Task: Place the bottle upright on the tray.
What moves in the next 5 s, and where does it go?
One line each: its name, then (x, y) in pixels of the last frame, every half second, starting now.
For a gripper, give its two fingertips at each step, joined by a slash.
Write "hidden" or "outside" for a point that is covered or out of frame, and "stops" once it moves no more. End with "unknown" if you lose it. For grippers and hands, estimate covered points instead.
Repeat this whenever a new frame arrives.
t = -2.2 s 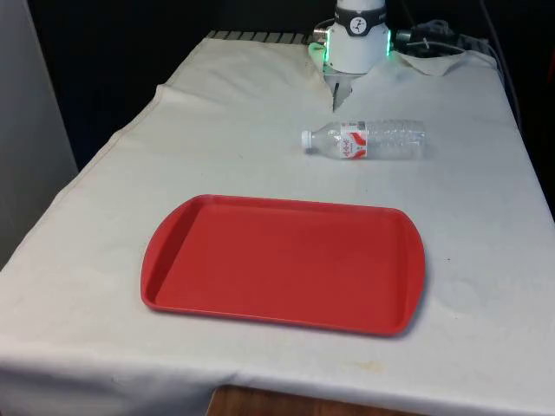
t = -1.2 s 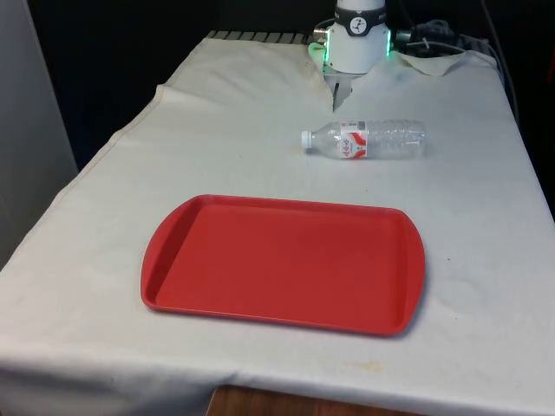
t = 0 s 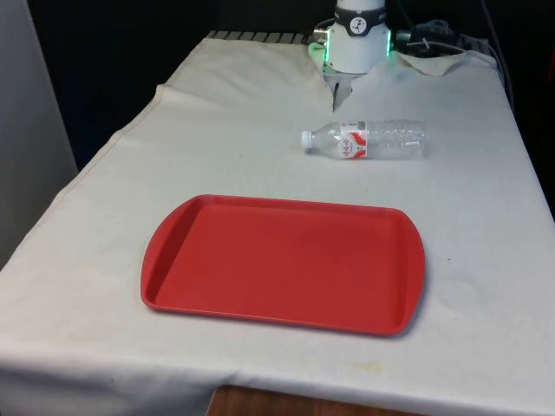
black robot gripper: outside outside outside outside (362, 21)/(423, 23) (364, 28)/(422, 30) (367, 33)/(421, 36) (371, 35)/(421, 41) (374, 39)/(421, 47) (377, 43)/(419, 54) (380, 48)/(417, 62)

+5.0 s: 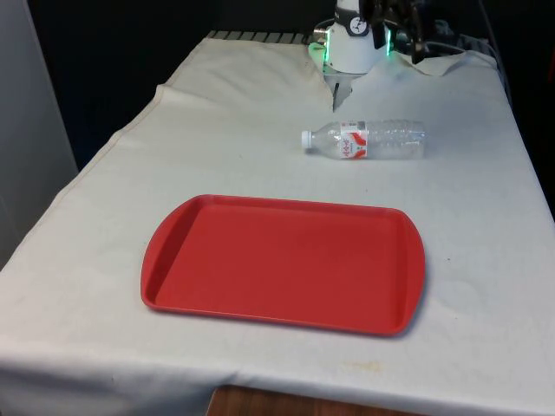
black robot gripper: (380, 48)/(417, 62) (382, 52)/(415, 69) (381, 62)/(410, 81) (380, 71)/(405, 93) (381, 75)/(405, 96) (380, 78)/(402, 98) (387, 75)/(408, 94) (388, 74)/(409, 94) (385, 77)/(404, 99) (373, 83)/(388, 106) (362, 88)/(373, 113)

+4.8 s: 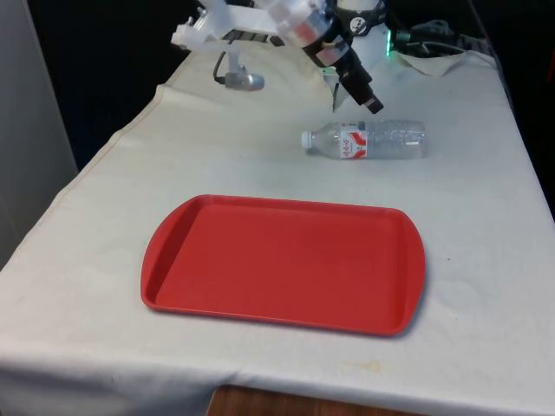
clear plastic bottle: (368, 140) (368, 140) (368, 140) (368, 140) (368, 140) (368, 140) (368, 140) (368, 140) (368, 139) (368, 135) (368, 126)
black robot gripper: (366, 87)/(378, 110) (360, 90)/(369, 116) (357, 94)/(367, 121) (355, 105)/(363, 131) (354, 111)/(362, 136) (351, 114)/(358, 141) (349, 118)/(355, 146) (349, 121)/(354, 151) (351, 123)/(356, 152) (355, 127)/(360, 146) (356, 119)/(361, 137)

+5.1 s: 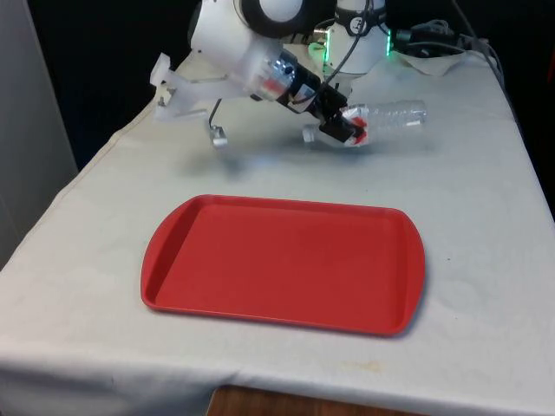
clear plastic bottle: (369, 124) (372, 109) (376, 91) (380, 79) (382, 73) (381, 71) (374, 77) (365, 80) (356, 81) (345, 83) (338, 86)
black robot gripper: (356, 118)/(361, 135) (360, 102)/(364, 118) (362, 85)/(368, 101) (365, 74)/(371, 89) (366, 69)/(372, 83) (364, 68)/(370, 81) (357, 72)/(361, 85) (350, 74)/(353, 87) (342, 75)/(343, 88) (331, 77)/(332, 90) (324, 79)/(324, 92)

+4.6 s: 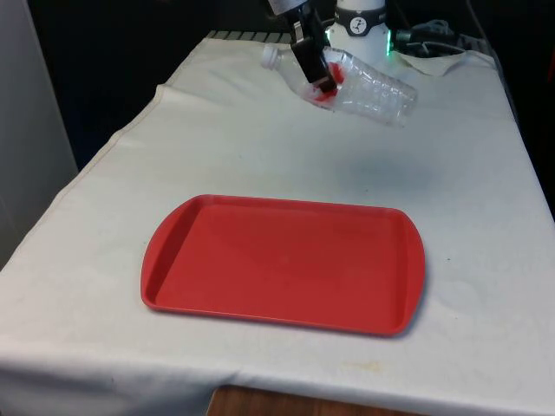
clear plastic bottle: (343, 83) (336, 86) (330, 89) (322, 93) (306, 101) (287, 109) (269, 114) (252, 117) (239, 118) (231, 125) (227, 135)
black robot gripper: (329, 77)/(330, 90) (323, 79)/(323, 93) (317, 81)/(317, 95) (309, 85)/(308, 99) (295, 91)/(293, 106) (277, 98)/(273, 114) (260, 102)/(255, 117) (245, 105)/(239, 120) (232, 106)/(226, 122) (224, 112)/(217, 129) (219, 120)/(211, 137)

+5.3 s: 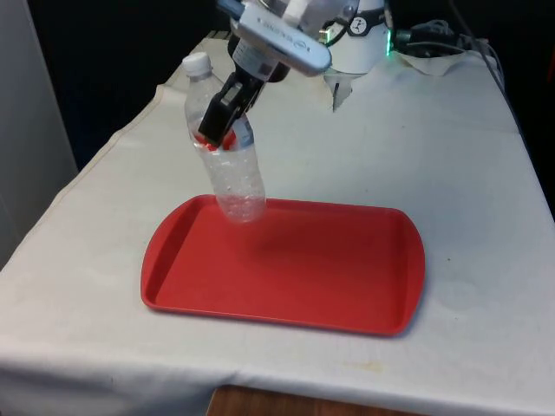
clear plastic bottle: (225, 141) (227, 155) (231, 165) (240, 171) (250, 178) (250, 182) (251, 186) stops
black robot gripper: (217, 126)/(208, 143) (218, 139)/(209, 156) (222, 148)/(214, 166) (234, 156)/(226, 173) (245, 163)/(238, 180) (246, 168)/(239, 186) (246, 172)/(239, 190) (246, 174)/(239, 192) (246, 171)/(238, 193) (247, 166)/(236, 195) (247, 161)/(235, 196)

